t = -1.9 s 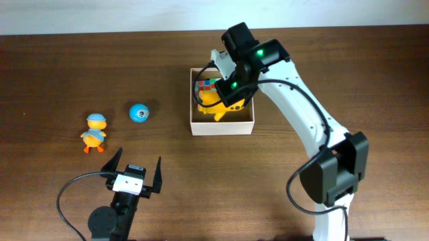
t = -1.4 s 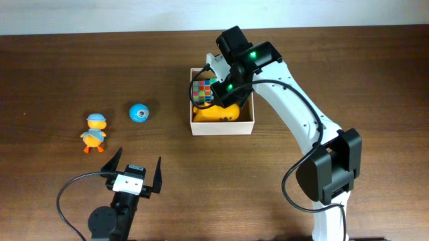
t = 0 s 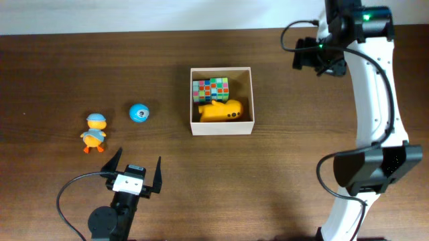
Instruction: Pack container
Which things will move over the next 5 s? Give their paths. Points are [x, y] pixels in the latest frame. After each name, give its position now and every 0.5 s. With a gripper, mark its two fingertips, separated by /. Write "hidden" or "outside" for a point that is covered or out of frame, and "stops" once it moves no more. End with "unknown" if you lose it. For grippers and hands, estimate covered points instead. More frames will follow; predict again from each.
robot's left gripper: [123, 148]/[159, 157] [123, 148]/[159, 157] [123, 148]/[159, 157] [123, 149]/[159, 156] [120, 151]/[156, 158] [111, 141]/[150, 147] [124, 130]/[157, 132] [122, 140]/[153, 131] [97, 142]/[127, 128] [73, 146]/[101, 126] [89, 146]/[116, 131]
robot's right gripper: [294, 67]/[321, 72] [287, 106]/[313, 112] [287, 129]/[313, 134] [287, 131]/[316, 135] stops

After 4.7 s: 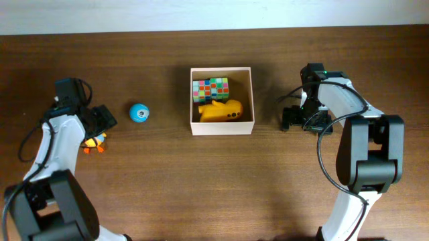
toy duck with blue hat: [95, 133] [95, 131] [96, 130] [105, 100] [146, 78] [208, 89] [228, 96] [235, 99] [235, 101] [234, 104] [234, 106]
robot's left gripper: [81, 141]/[109, 124] [90, 148]/[117, 133] [102, 138]/[102, 137] [110, 121]/[111, 120] [144, 77]/[145, 77] [215, 92]/[216, 92] [227, 97]/[228, 98] [233, 100]/[233, 101] [225, 102]/[226, 102] [235, 111]/[236, 110] [226, 111]/[246, 107]

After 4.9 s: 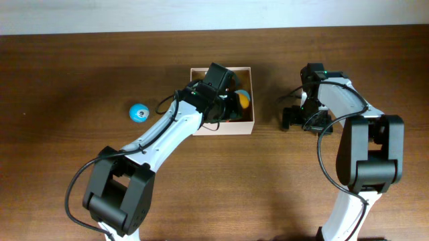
robot's left gripper: [228, 112]/[243, 109] [227, 105]/[254, 99] [217, 82]/[245, 80] [153, 76]/[186, 75] [132, 89]/[165, 87] [132, 97]/[165, 94] [123, 92]/[155, 88] [133, 106]/[162, 102] [130, 114]/[160, 111] [132, 119]/[157, 117] [139, 117]/[149, 116]

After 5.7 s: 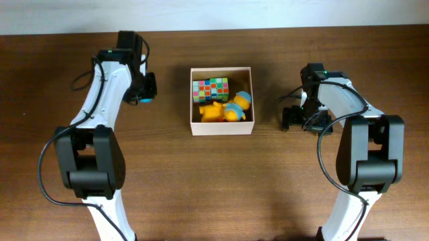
blue ball: [144, 92] [181, 74] [240, 82] [238, 90] stops
robot's left gripper: [142, 97]/[152, 96] [178, 78]/[187, 80] [222, 67]/[229, 72] [221, 65]/[234, 77] [163, 57]/[190, 64] [120, 66]/[155, 66] [118, 76]/[154, 76] [101, 81]/[138, 78] [69, 76]/[117, 75] [97, 139]/[136, 138] [104, 151]/[141, 149]

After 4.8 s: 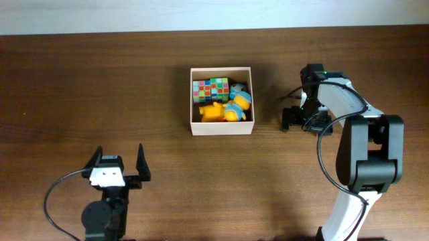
robot's right gripper: [287, 131]/[316, 136] [287, 131]/[316, 136] [287, 131]/[316, 136] [287, 131]/[316, 136] [281, 94]/[316, 95] [316, 84]/[361, 83] [298, 137]/[334, 131] [286, 152]/[318, 146] stops

